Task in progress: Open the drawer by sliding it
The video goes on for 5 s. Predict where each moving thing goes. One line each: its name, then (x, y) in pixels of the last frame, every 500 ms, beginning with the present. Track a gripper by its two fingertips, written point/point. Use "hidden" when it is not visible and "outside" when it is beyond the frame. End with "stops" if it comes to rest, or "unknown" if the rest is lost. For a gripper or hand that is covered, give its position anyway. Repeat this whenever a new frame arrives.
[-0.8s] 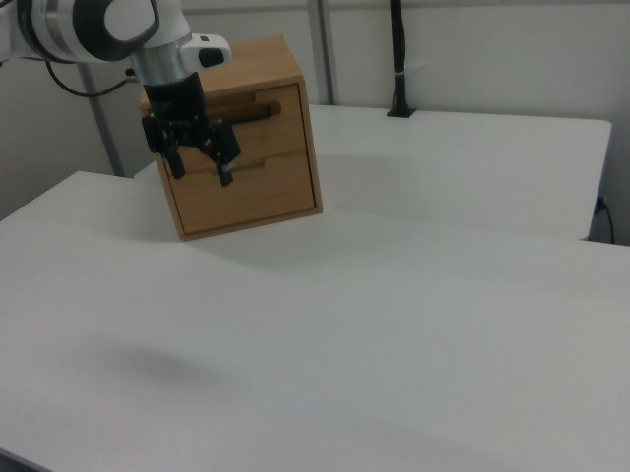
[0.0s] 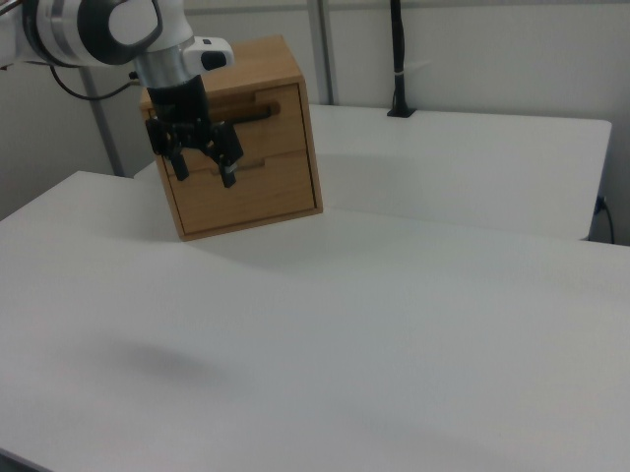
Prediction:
gripper: (230, 184)/(187, 178) (232, 185)/(189, 178) (224, 172)/(198, 144) (247, 162)/(235, 122) (238, 140)/(232, 115) (234, 130)/(230, 117) (232, 129)/(229, 120) (232, 127)/(230, 119) (233, 129)/(231, 122) (235, 133)/(232, 126) (238, 140)/(235, 132)

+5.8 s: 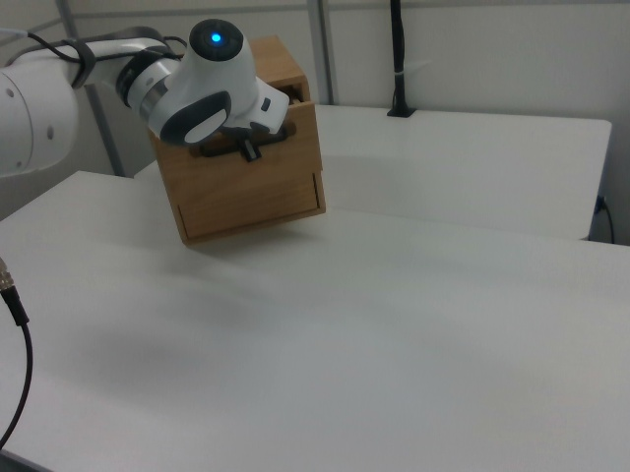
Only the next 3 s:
wooden drawer with black handle: (239, 148) (243, 155) (247, 162) (252, 169) stops
gripper: (247, 154)/(243, 146) (252, 162)/(248, 155) (257, 172)/(252, 165) (266, 185)/(261, 177) (275, 186)/(266, 174) (287, 191)/(258, 154) (274, 183)/(245, 147)

